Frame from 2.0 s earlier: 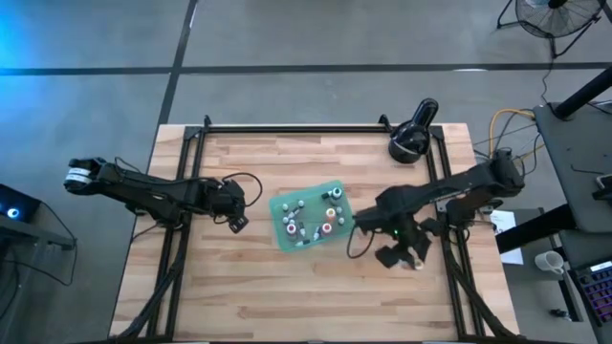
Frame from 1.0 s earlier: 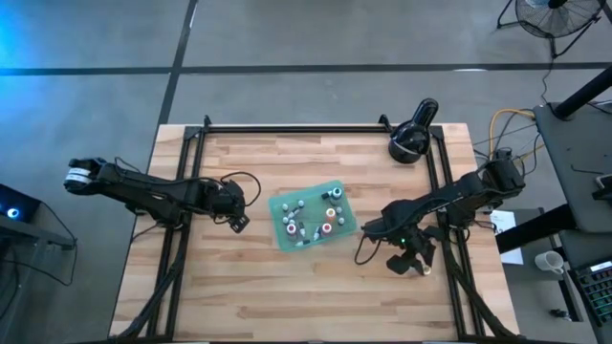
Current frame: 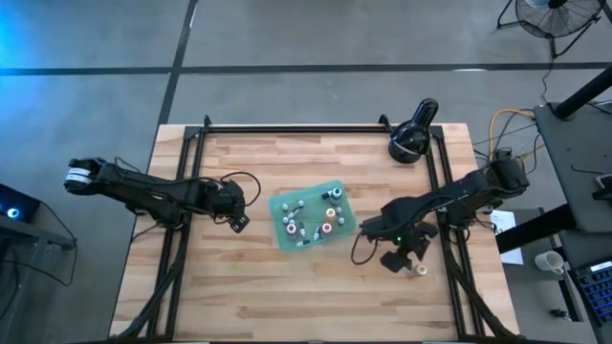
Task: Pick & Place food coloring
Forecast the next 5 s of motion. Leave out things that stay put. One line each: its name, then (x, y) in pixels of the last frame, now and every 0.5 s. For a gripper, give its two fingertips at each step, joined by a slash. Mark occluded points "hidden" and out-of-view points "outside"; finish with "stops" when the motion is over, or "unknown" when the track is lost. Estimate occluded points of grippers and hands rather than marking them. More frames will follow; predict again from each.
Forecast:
robot's right gripper: (412, 271)/(421, 263) (418, 271)/(426, 260) (429, 280)/(432, 266) (429, 276)/(428, 262) (426, 277)/(423, 262) (423, 280)/(420, 266) (422, 277)/(420, 264) (419, 273)/(419, 266) (388, 215)/(391, 210) (335, 189)/(338, 183) (313, 193)/(316, 188)

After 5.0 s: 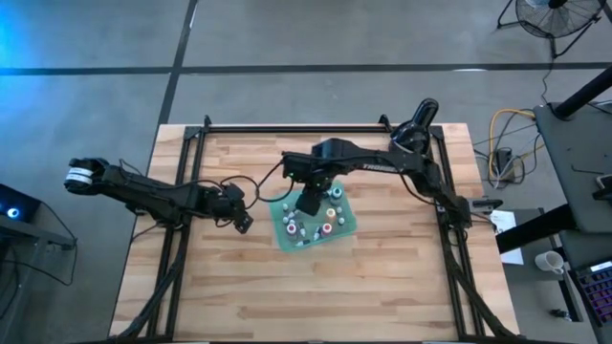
robot's left gripper: (239, 206)/(247, 213) (242, 206)/(251, 213) (242, 206)/(251, 214) (243, 206)/(251, 214) (249, 224)/(253, 233) (244, 199)/(241, 209) (228, 185)/(226, 196) (231, 183)/(231, 193) (241, 191)/(242, 200) (241, 189)/(242, 198) (236, 172)/(239, 178)
robot's right gripper: (313, 193)/(316, 188) (309, 202)/(312, 197) (312, 210)/(315, 202) (313, 202)/(317, 189) (368, 200)/(375, 188) (381, 197)/(380, 186) (412, 187)/(409, 176) (403, 185)/(405, 176) (391, 202)/(391, 193) (388, 205)/(389, 196) (388, 190)/(388, 182)

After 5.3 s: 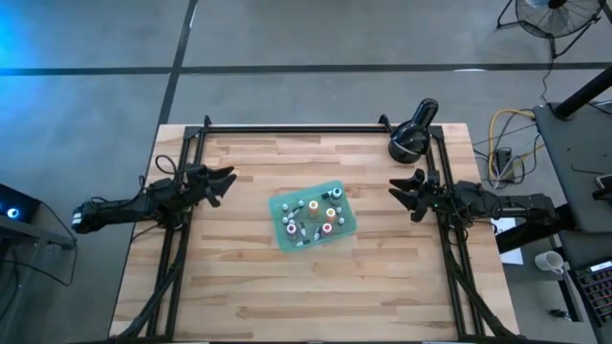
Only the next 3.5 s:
robot's right gripper: (388, 190)/(388, 182) (388, 190)/(388, 182) (388, 190)/(389, 181) (397, 232)/(391, 219) stops

